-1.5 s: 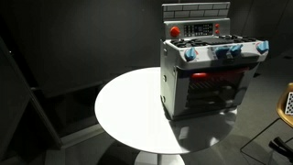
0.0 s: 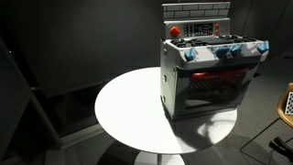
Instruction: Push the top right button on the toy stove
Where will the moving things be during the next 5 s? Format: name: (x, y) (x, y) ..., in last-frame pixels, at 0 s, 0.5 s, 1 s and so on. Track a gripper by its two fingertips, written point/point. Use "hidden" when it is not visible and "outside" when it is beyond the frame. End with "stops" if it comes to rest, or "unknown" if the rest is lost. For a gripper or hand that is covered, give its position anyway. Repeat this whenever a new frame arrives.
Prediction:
black robot gripper: outside outside outside (245, 13)/(250, 15) (244, 12)/(249, 14) (236, 11)/(242, 13) (229, 17)/(236, 18) (222, 22)/(231, 21) (216, 24)/(227, 24) (212, 26)/(222, 25) (211, 25)/(221, 25)

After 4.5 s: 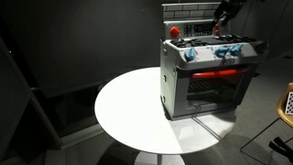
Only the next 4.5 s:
black robot gripper: (212, 26)/(223, 25) (211, 25)/(221, 25) (209, 24)/(219, 24) (209, 24)/(219, 24) (210, 23)/(220, 24) (212, 23)/(222, 23) (213, 22)/(224, 22) (230, 17)/(242, 17) (249, 12)/(262, 13) (259, 9)/(273, 10)

